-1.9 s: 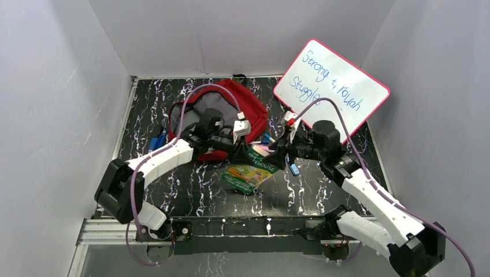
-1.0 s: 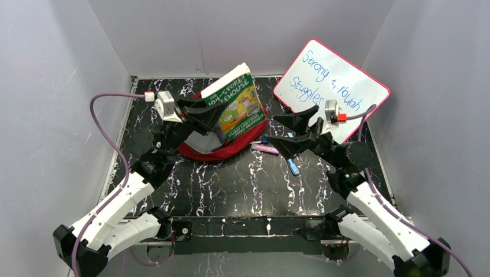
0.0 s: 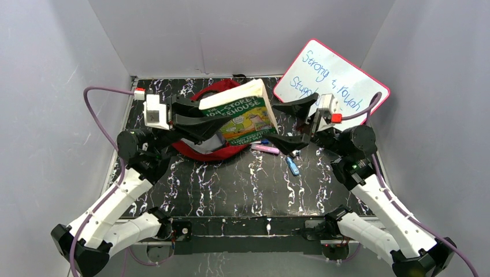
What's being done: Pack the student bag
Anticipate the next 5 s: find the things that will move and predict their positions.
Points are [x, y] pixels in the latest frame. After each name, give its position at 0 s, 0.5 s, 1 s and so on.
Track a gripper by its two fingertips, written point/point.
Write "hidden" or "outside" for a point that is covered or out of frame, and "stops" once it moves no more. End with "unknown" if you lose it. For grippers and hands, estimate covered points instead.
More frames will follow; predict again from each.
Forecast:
green paperback book: [239, 113] [243, 125] [245, 129] [248, 143] [249, 149] [252, 155] [252, 158] [249, 159] [245, 157] [227, 141] [189, 129]
robot's left gripper: [230, 108]/[231, 113] [237, 122]/[237, 128] [237, 110]/[238, 136] [232, 124]/[236, 149] [237, 139]/[239, 155] [236, 145]/[237, 159] [236, 150]/[236, 162] [238, 154]/[238, 160] [237, 154]/[237, 158] [220, 138]/[223, 140] [183, 123]/[187, 123]
robot's right gripper: [263, 134]/[272, 106] [261, 146]/[263, 124] [263, 147]/[263, 140] [266, 160]/[266, 153] [265, 163]/[265, 156] [268, 167]/[267, 160] [268, 170]/[267, 164] [266, 170]/[265, 164] [266, 172]/[264, 156] [269, 147]/[282, 127] [270, 141]/[290, 137]

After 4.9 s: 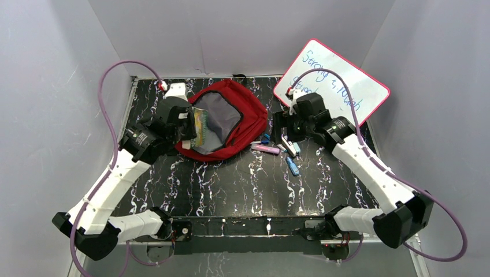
green paperback book: [193, 128] [169, 133] [166, 137] [167, 140] [170, 139] [180, 132] [189, 125] [186, 123] [194, 119] [199, 115] [203, 115]
robot's left gripper: [189, 126]/[193, 126] [163, 125]/[168, 124] [159, 131]/[163, 130] [161, 135]/[165, 133] [165, 136]/[169, 134] [182, 129]/[186, 128] [186, 125]/[189, 123] [181, 125]/[183, 122] [190, 120]/[192, 117] [198, 115]/[199, 113] [205, 113]/[205, 111]
robot's right gripper: [270, 138]/[291, 134] [259, 134]/[279, 129] [211, 129]/[227, 115] [213, 128]/[224, 112] [215, 120]/[216, 119] [218, 112]/[219, 112] [220, 114]/[221, 114] [218, 111]/[219, 111] stops

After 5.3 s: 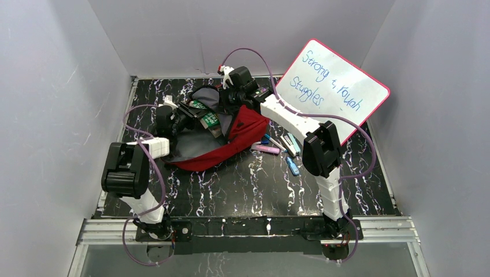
green paperback book: [205, 117] [208, 119] [211, 121] [212, 122] [215, 122] [219, 120] [224, 118] hidden hidden hidden hidden
robot's left gripper: [208, 113]/[209, 111] [219, 111]/[220, 109] [218, 118]/[221, 112] [209, 124]/[218, 113] [183, 139]/[195, 129] [164, 155]/[180, 144] [163, 155]/[179, 144] [171, 161]/[187, 151] [172, 164]/[188, 154] [175, 163]/[190, 153] [177, 159]/[192, 148]
robot's right gripper: [217, 111]/[217, 110] [217, 112]/[218, 111] [218, 113]/[219, 113] [219, 113]/[220, 113] [222, 114]/[223, 114] [234, 99]/[234, 98] [241, 88]/[241, 88] [221, 127]/[226, 121] [216, 140]/[228, 124] [232, 115]/[249, 112] [228, 120]/[244, 122]

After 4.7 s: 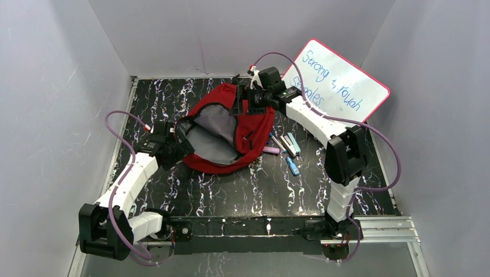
robot's left gripper: [176, 162]/[191, 152] [177, 158]/[192, 147] [182, 159]/[191, 152] [182, 160]/[190, 154] [180, 163]/[188, 157] [179, 165]/[185, 161] [183, 162]/[183, 162] [182, 158]/[182, 158] [183, 158]/[183, 158] [185, 164]/[186, 163] [177, 151]/[185, 146]
robot's right gripper: [229, 114]/[245, 114] [228, 121]/[244, 123] [225, 123]/[238, 125] [216, 130]/[226, 130] [208, 145]/[217, 141] [214, 141]/[224, 136] [203, 151]/[208, 147] [197, 156]/[200, 154] [201, 158]/[208, 152] [223, 138]/[239, 131] [242, 148]/[259, 143]

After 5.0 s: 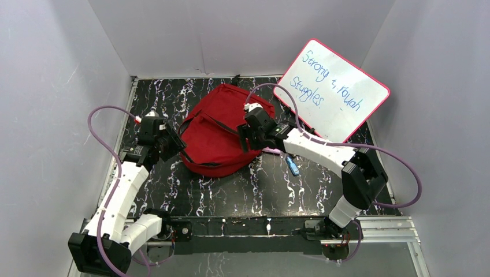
robot's left gripper: [177, 150]/[185, 145] [177, 144]/[185, 140] [179, 140]/[187, 137] [181, 143]/[189, 140] [182, 143]/[190, 140] [192, 144]/[199, 141] [204, 149]/[210, 146] [222, 154]/[228, 150] [227, 153]/[232, 148] [232, 154]/[236, 149] [236, 151]/[236, 151]
robot's right gripper: [243, 148]/[259, 143] [247, 142]/[260, 139] [248, 143]/[258, 140] [248, 145]/[255, 142] [251, 146]/[252, 146] [245, 148]/[245, 148] [238, 156]/[238, 156] stops

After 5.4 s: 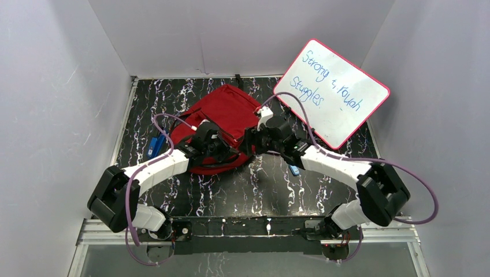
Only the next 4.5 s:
robot's left gripper: [236, 151]/[236, 151] [235, 152]/[235, 152] [233, 151]/[233, 151] [215, 155]/[215, 155] [188, 156]/[188, 156] [191, 149]/[191, 149] [195, 148]/[195, 148] [195, 150]/[195, 150] [195, 151]/[195, 151] [184, 148]/[184, 148]
robot's right gripper: [238, 148]/[251, 143] [250, 139]/[266, 141] [259, 137]/[259, 137] [262, 135]/[262, 135] [264, 134]/[264, 134] [261, 130]/[269, 129] [221, 165]/[225, 151] [209, 167]/[209, 153] [208, 159]/[208, 159] [217, 164]/[217, 164]

